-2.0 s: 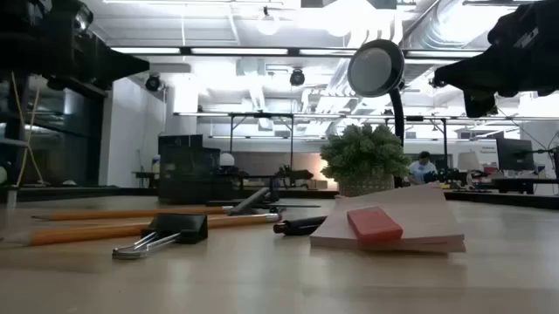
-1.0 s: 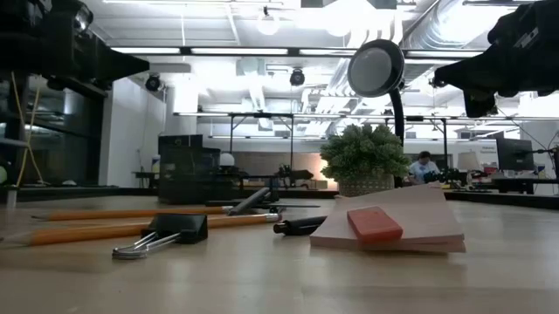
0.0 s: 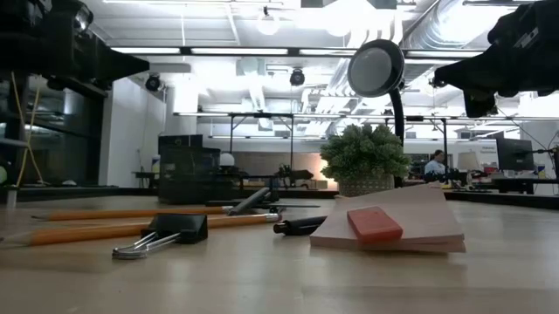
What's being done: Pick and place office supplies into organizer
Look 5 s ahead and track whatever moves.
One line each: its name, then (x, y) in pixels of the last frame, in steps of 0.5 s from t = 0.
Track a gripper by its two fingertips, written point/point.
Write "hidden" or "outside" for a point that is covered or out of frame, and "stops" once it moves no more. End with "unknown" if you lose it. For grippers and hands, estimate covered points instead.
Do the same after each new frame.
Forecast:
robot's left gripper: (150, 67)/(150, 67) (150, 67)/(150, 67) (150, 67)/(150, 67) (150, 67)/(150, 67) (150, 67)/(150, 67) (150, 67)/(150, 67) (150, 78)/(150, 78) (147, 77)/(147, 77) (150, 62)/(150, 62) outside outside
robot's right gripper: (435, 77)/(435, 78) (435, 77)/(435, 78) (435, 77)/(435, 78) (435, 77)/(435, 78) (435, 77)/(435, 78) (435, 77)/(434, 78) (434, 75)/(434, 76) (431, 74)/(431, 75) (431, 20)/(431, 21) outside outside

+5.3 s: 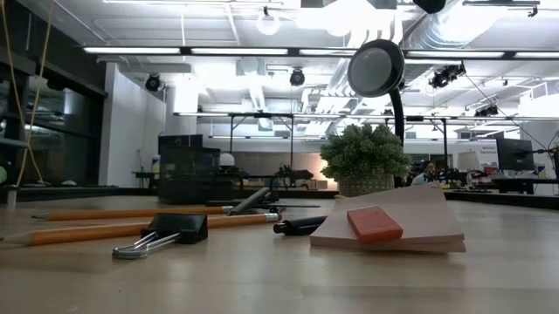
robot's left gripper: outside outside outside (148, 26)/(148, 26) (146, 28)/(146, 28) (145, 27)/(145, 26) (147, 28)/(147, 28) (146, 27)/(146, 27) (146, 27)/(146, 27) (146, 28)/(146, 28) (142, 21)/(142, 21)
robot's right gripper: outside outside (362, 25)/(371, 48) (351, 95)/(378, 119) (340, 145)/(365, 159) (331, 174)/(356, 185) (331, 192)/(354, 200) (322, 192)/(344, 199) (328, 211)/(344, 215) (334, 215)/(336, 216) (281, 130)/(283, 130)

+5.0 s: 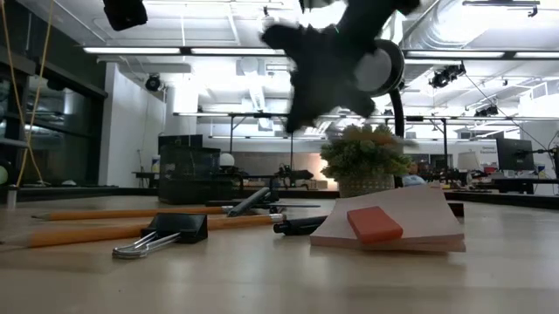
orange wooden pencil: (336, 132) (270, 54) (234, 65) (217, 86) (212, 102) (200, 114) (188, 123) (183, 138) (173, 154) stops
robot's left gripper: (142, 21)/(142, 21) outside outside outside outside outside outside outside outside outside outside
robot's right gripper: (281, 130)/(283, 130) (241, 22)/(242, 23) (222, 29)/(223, 30) (218, 67)/(219, 68) (214, 77)/(215, 78) (188, 84)/(189, 85) (171, 97)/(172, 98) (165, 94)/(170, 96) (163, 76)/(168, 84) (206, 26)/(209, 39) (230, 77)/(243, 86)

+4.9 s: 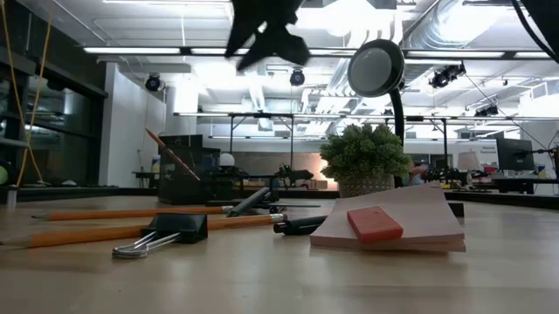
dark grey pen: (248, 201) (248, 201) (248, 201) (248, 201) (248, 201) (248, 201) (251, 202) (250, 193) (238, 164) (227, 135) (218, 107)
robot's left gripper: outside outside (175, 17)/(175, 17) (188, 15)/(188, 15) (191, 12)/(191, 12) (193, 11)/(193, 11) (193, 11)/(193, 11) (193, 11)/(193, 11) (193, 11)/(193, 11) (188, 2)/(188, 2) outside
robot's right gripper: (226, 60)/(237, 71) (235, 119)/(251, 126) (246, 148)/(274, 153) (243, 183)/(269, 190) (248, 184)/(273, 189) (251, 188)/(276, 193) (245, 200)/(270, 204) (252, 201)/(260, 203) (242, 193)/(250, 195) (223, 130)/(228, 132) (212, 74)/(216, 76)

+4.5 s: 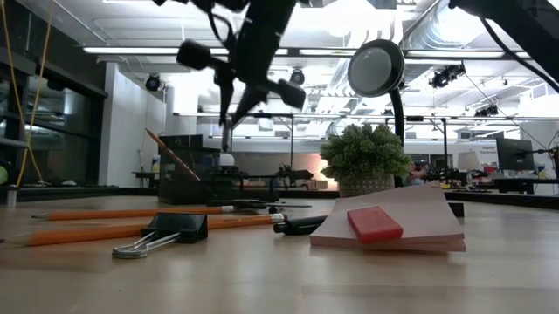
dark grey pen: (226, 133) (217, 106) (209, 95) (203, 109) (197, 123) (189, 142) (182, 163) stops
robot's right gripper: (222, 124)/(227, 126) (211, 71)/(215, 73) (206, 76)/(210, 78) (200, 84)/(204, 86) (190, 100)/(195, 102) (180, 100)/(188, 102) (170, 79)/(181, 82) (206, 77)/(218, 81) (212, 123)/(231, 127) (243, 163)/(267, 164) (242, 194)/(268, 192)

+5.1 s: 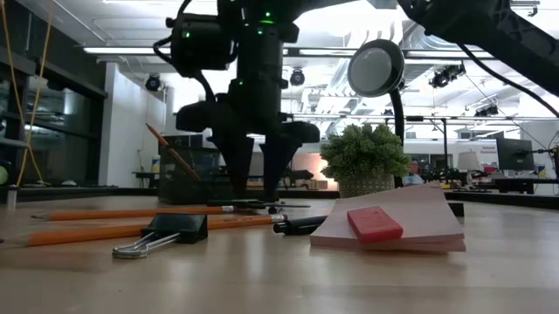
scissors with red and black handles: (255, 204) (255, 204) (255, 204) (250, 205) (249, 206) (234, 199) (212, 168) (191, 123) (171, 78) (181, 89) (191, 100)
robot's right gripper: (242, 198)/(268, 197) (238, 204)/(262, 203) (234, 203)/(258, 202) (231, 219)/(256, 218) (238, 222)/(252, 221) (228, 204)/(243, 204) (213, 177)/(228, 180) (174, 114)/(188, 120) (162, 71)/(173, 77) (176, 75)/(187, 78) (186, 95)/(196, 98)

